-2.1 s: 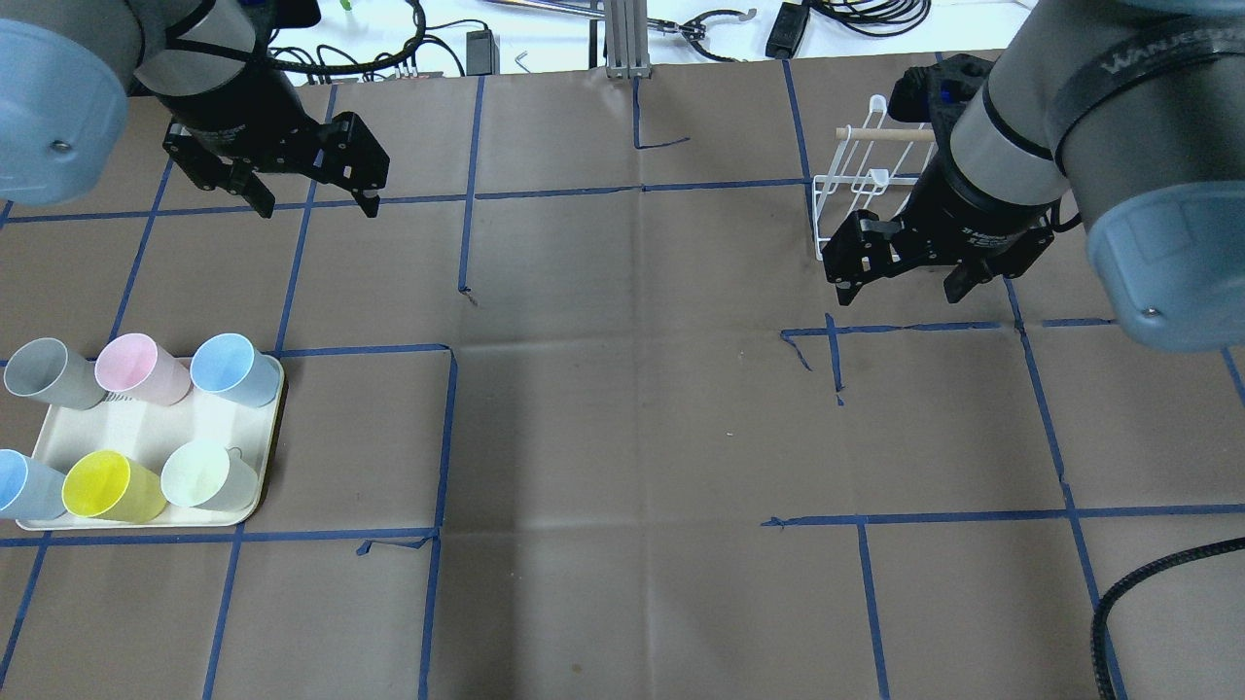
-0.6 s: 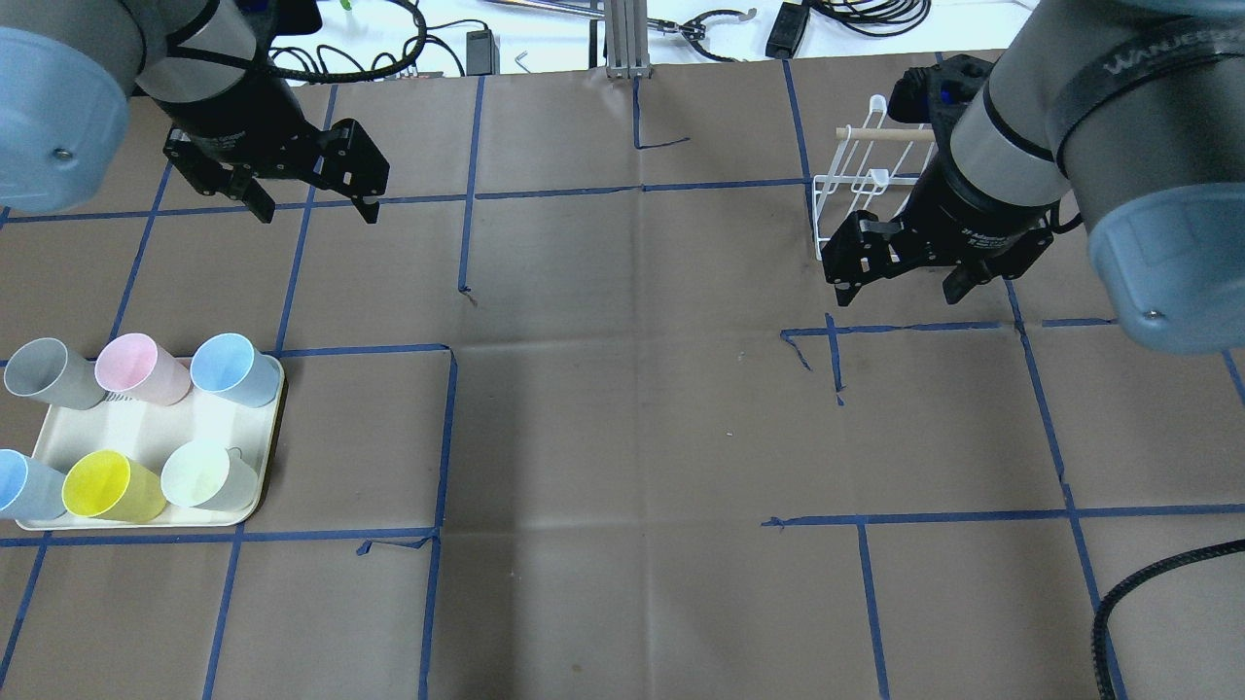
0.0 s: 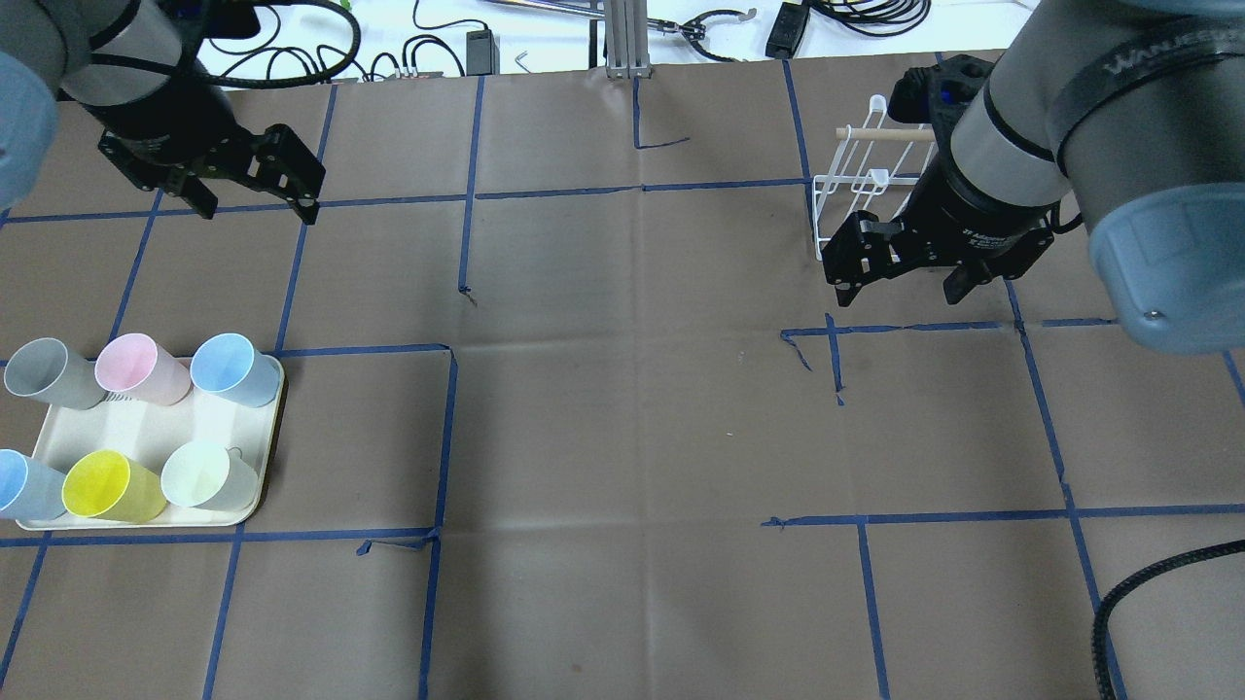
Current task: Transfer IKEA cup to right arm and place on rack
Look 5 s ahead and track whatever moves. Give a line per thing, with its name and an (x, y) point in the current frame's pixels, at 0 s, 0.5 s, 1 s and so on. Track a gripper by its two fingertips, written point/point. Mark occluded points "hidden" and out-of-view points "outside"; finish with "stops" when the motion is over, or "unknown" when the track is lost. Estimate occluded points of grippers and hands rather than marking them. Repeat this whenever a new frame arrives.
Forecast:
light blue cup: (235, 369) (235, 369) (235, 369) (235, 369) (235, 369) (235, 370) (234, 371) (234, 373) (211, 357) (167, 323) (132, 262)
robot's left gripper: (208, 213)/(301, 218) (113, 248)/(202, 249) (110, 282)/(195, 280) (162, 321)/(240, 318) (201, 347)/(272, 345) (222, 371)/(290, 369) (229, 375)/(285, 373) (254, 370)/(256, 370) (232, 349)/(234, 349) (176, 302)/(178, 302) (152, 249)/(154, 249)
robot's right gripper: (844, 297)/(942, 295) (845, 297)/(943, 295) (845, 297)/(943, 295) (845, 297)/(943, 295) (845, 297)/(944, 295) (845, 297)/(943, 295) (834, 264)/(929, 267) (822, 178)/(906, 210) (791, 164)/(858, 218) (739, 185)/(785, 259) (742, 178)/(770, 265)

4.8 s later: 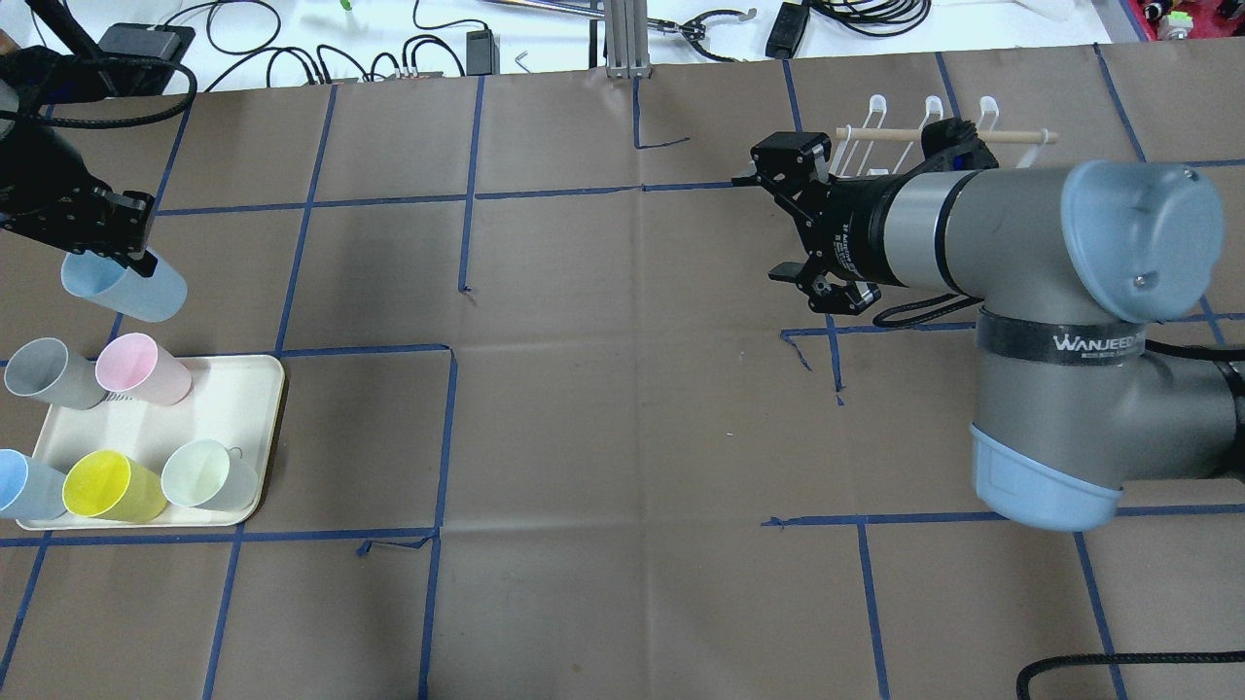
light blue cup: (124, 284) (192, 227) (289, 169) (386, 110) (456, 102) (508, 126) (558, 148) (573, 155) (583, 159) stops
robot's left gripper: (147, 270)/(149, 270) (207, 180)/(209, 180) (301, 65)/(302, 65) (396, 71)/(398, 71) (481, 147)/(482, 148) (543, 171)/(544, 172) (561, 181)/(562, 182) (572, 186)/(574, 187) (585, 190)/(586, 192) stops
robot's right gripper: (741, 182)/(775, 266) (743, 163)/(767, 251) (747, 159)/(762, 249) (711, 168)/(724, 260) (708, 166)/(722, 259) (711, 162)/(724, 253) (713, 166)/(726, 255) (702, 153)/(721, 238) (661, 143)/(684, 227) (638, 129)/(660, 215) (616, 121)/(637, 208)

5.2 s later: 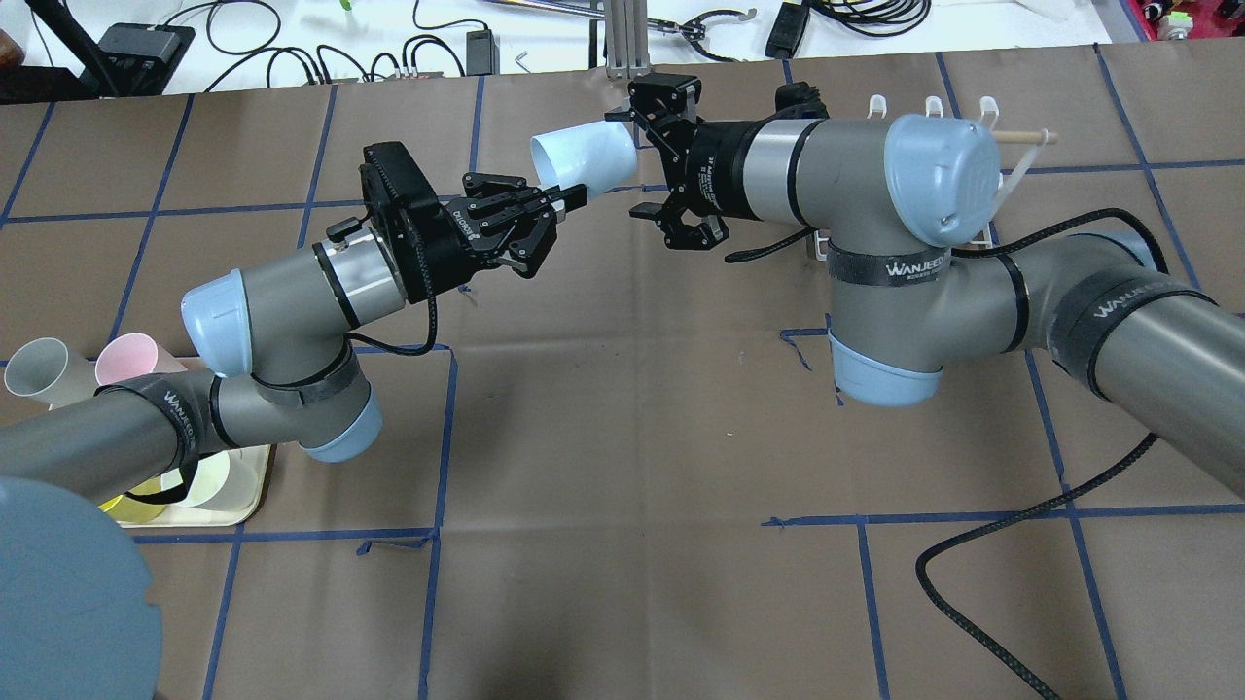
light blue cup: (586, 159) (586, 159) (586, 159) (585, 159) (584, 157) (583, 156) (581, 156) (583, 154) (618, 133) (691, 97) (775, 80)
robot's left gripper: (584, 189)/(585, 190) (585, 190)/(586, 191) (585, 190)/(586, 191) (585, 189)/(586, 190) (584, 187)/(585, 188) (582, 181)/(586, 186) (559, 161)/(591, 197) (480, 140)/(525, 187) (400, 124)/(445, 162) (344, 102)/(401, 118) (355, 118)/(420, 120)
robot's right gripper: (613, 117)/(634, 204) (595, 111)/(618, 196) (585, 110)/(609, 194) (580, 115)/(604, 196) (578, 122)/(596, 182) (576, 117)/(594, 177) (576, 117)/(594, 178) (575, 116)/(593, 177) (605, 97)/(622, 156) (677, 52)/(699, 106) (758, 33)/(799, 62)

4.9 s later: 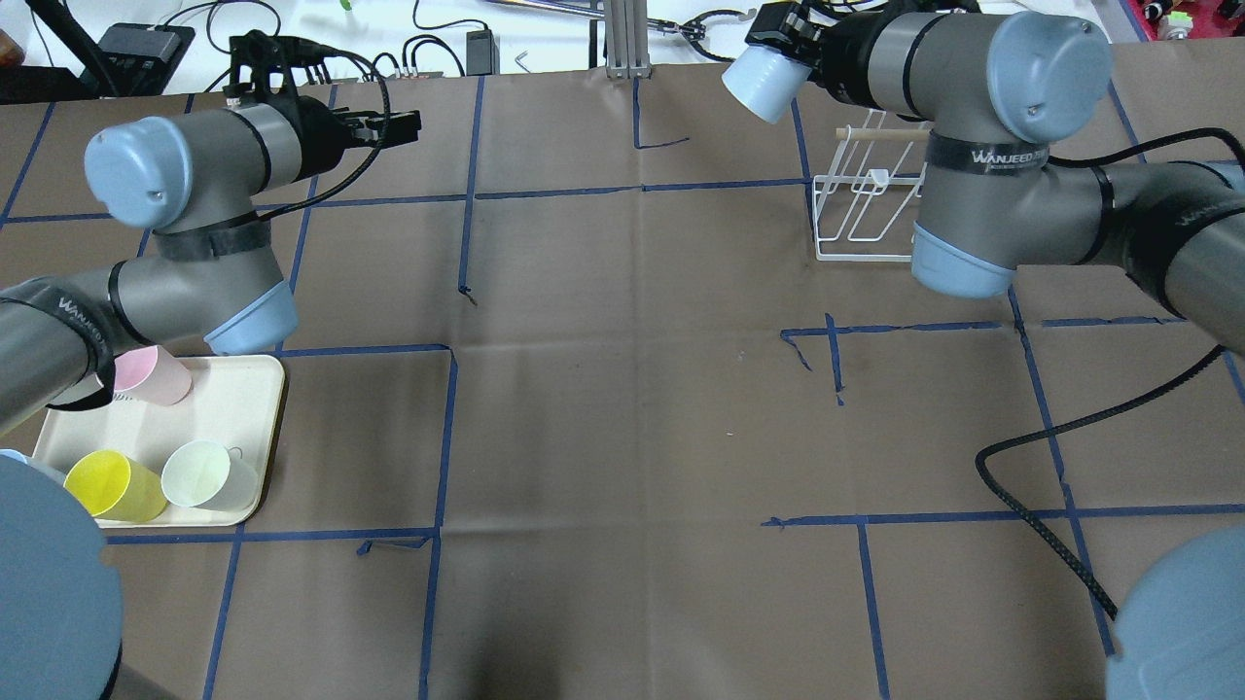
light blue cup: (766, 80) (844, 77) (902, 60) (896, 66) (885, 78) (874, 103) (864, 132) (863, 128) (866, 124) (866, 124) hidden
robot's left gripper: (351, 116)/(415, 119) (363, 153)/(437, 154) (309, 198)/(398, 196) (286, 219)/(379, 218) (207, 256)/(300, 250) (111, 353)/(199, 347) (88, 407)/(172, 401) (140, 441)/(217, 436) (175, 467)/(249, 463) (186, 478)/(258, 475) (187, 477)/(251, 475)
robot's right gripper: (747, 33)/(787, 66) (844, 29)/(898, 32) (880, 17)/(935, 11) (871, 26)/(924, 20) (861, 42)/(912, 36) (853, 66)/(903, 62) (843, 75)/(910, 70) (834, 66)/(903, 58) (805, 17)/(880, 11) (803, 9)/(875, 38) (785, 42)/(835, 108)

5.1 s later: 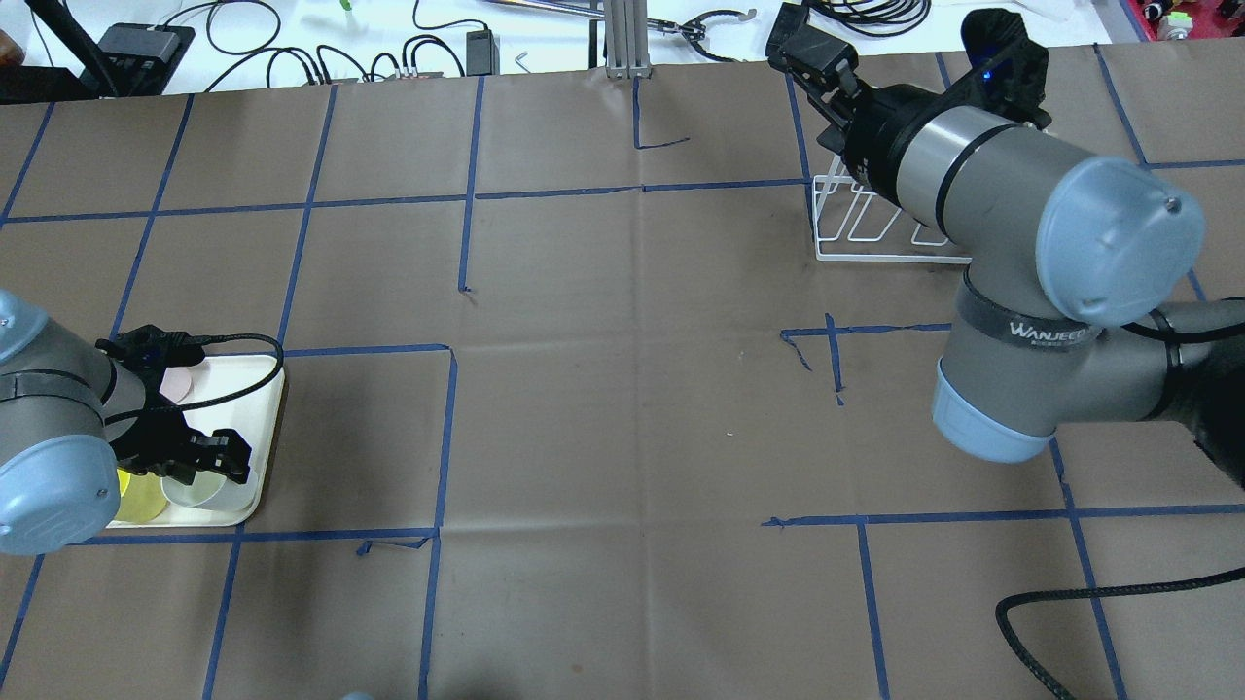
pale greenish-white cup: (208, 476) (185, 433) (162, 389) (188, 298) (231, 190) (276, 99) (343, 80) (461, 107) (526, 139) (556, 164) (572, 169)
robot's left gripper: (189, 477)/(249, 475) (217, 469)/(221, 469) (195, 395)/(197, 395) (134, 271)/(136, 271) (192, 157)/(194, 157) (288, 90)/(289, 90) (390, 94)/(391, 94) (482, 130)/(483, 131) (535, 179)/(536, 180) (569, 200)/(570, 201) (576, 202)/(577, 203)
robot's right gripper: (781, 54)/(825, 125) (768, 53)/(782, 145) (774, 50)/(773, 148) (772, 56)/(772, 153) (771, 58)/(771, 155) (770, 62)/(769, 158) (766, 89)/(767, 181) (765, 92)/(766, 184) (763, 97)/(765, 187) (722, 121)/(728, 208) (672, 137)/(682, 221)

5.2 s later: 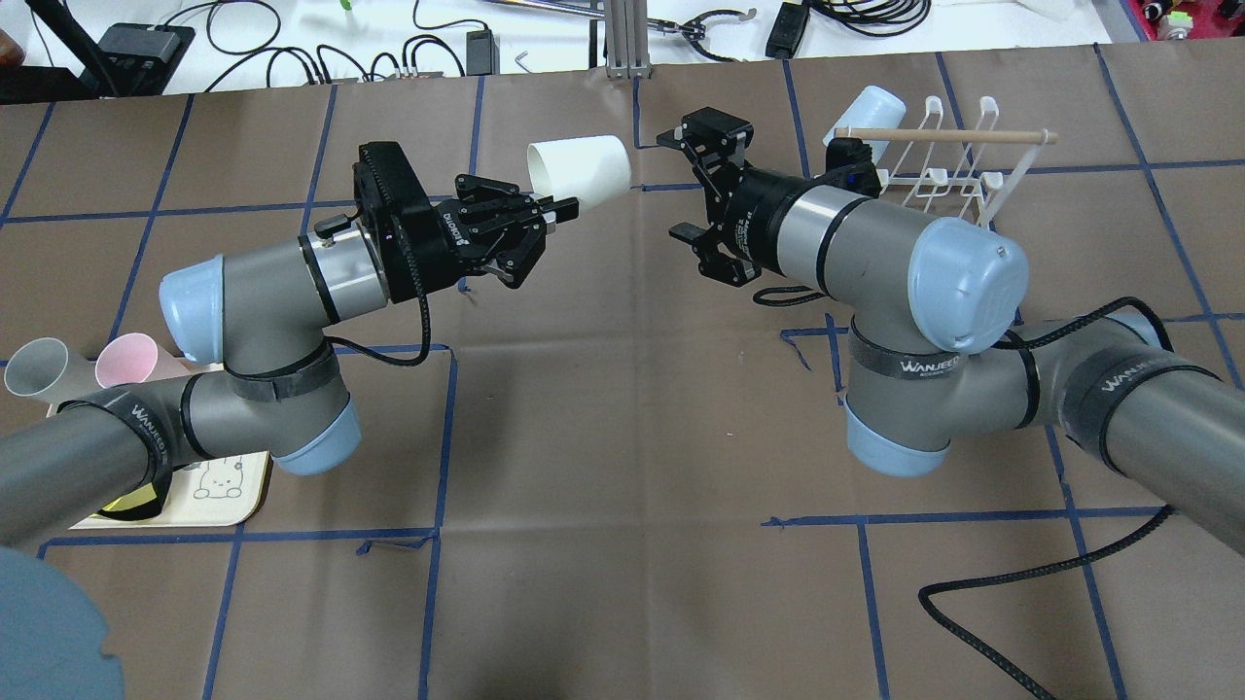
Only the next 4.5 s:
robot's left gripper: (576, 202)/(578, 204) (576, 202)/(577, 203) (576, 201)/(577, 203) (576, 201)/(577, 203) (576, 200)/(577, 201) (576, 199)/(577, 200) (576, 198)/(577, 200) (576, 198)/(577, 199) (566, 186)/(583, 210) (542, 171)/(580, 223)
robot's right gripper: (660, 145)/(670, 229) (624, 161)/(635, 246) (606, 137)/(617, 225) (600, 123)/(612, 210) (596, 117)/(608, 203) (589, 122)/(601, 207) (583, 124)/(596, 204) (580, 130)/(590, 192) stops

